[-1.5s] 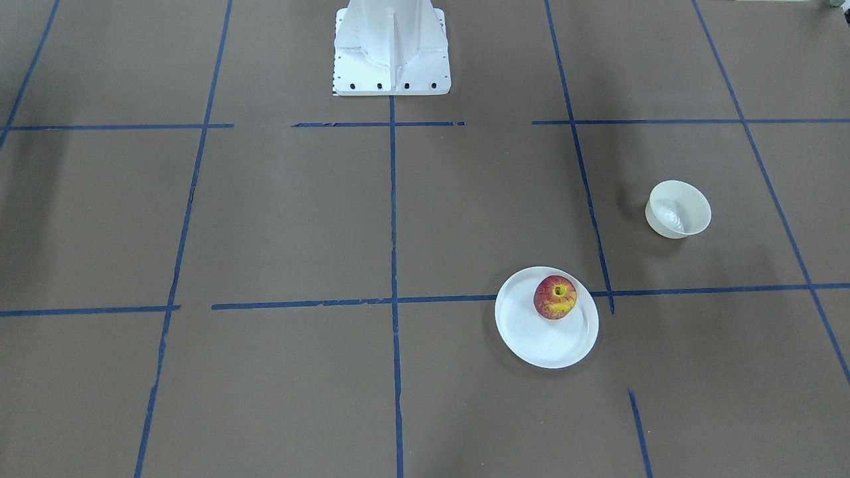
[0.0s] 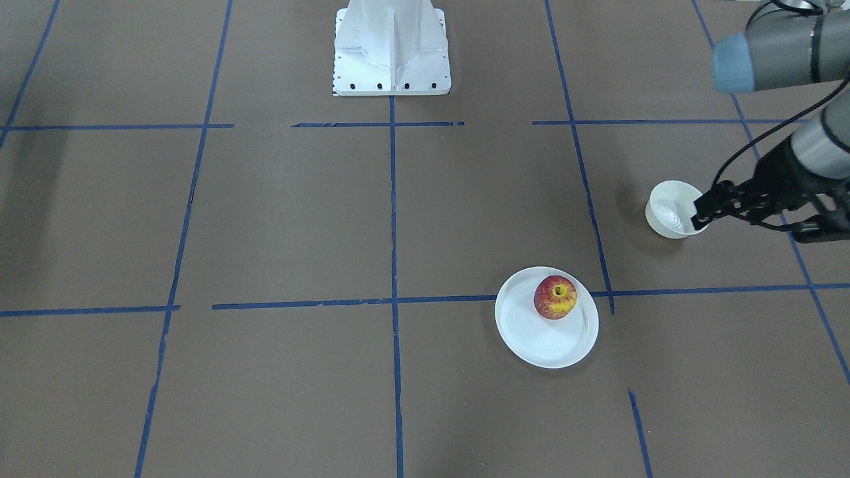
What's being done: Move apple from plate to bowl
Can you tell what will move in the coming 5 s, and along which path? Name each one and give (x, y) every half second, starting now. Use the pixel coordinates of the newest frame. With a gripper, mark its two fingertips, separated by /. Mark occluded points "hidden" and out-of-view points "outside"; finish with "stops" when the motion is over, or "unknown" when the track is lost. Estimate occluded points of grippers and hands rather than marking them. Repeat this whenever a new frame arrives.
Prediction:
red-yellow apple: (555, 297) (555, 297) (555, 297) (555, 297) (555, 297) (572, 283) (600, 258) (627, 235) (646, 223) (665, 210) (682, 200)
robot's left gripper: (748, 221)/(696, 225) (639, 255)/(590, 263) (601, 287)/(554, 295) (587, 294)/(541, 302) (578, 293)/(534, 301) (571, 298)/(529, 305) (585, 294)/(551, 300) (646, 229)/(610, 231) (700, 204)/(666, 207) (691, 209)/(659, 212) (696, 204)/(664, 207)

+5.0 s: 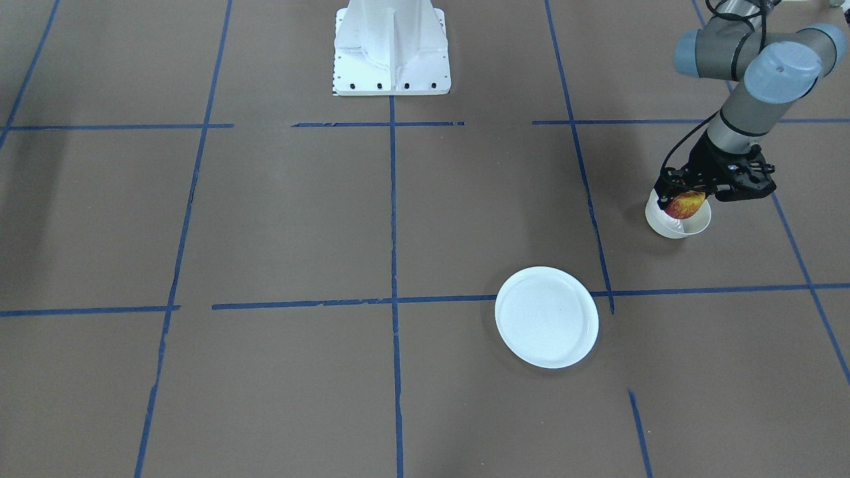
robot's left gripper: (695, 205)/(663, 208) (699, 203)/(667, 206) (701, 202)/(662, 206) (704, 198)/(661, 200) (759, 208)/(708, 204) (847, 209)/(788, 200) outside outside outside outside outside

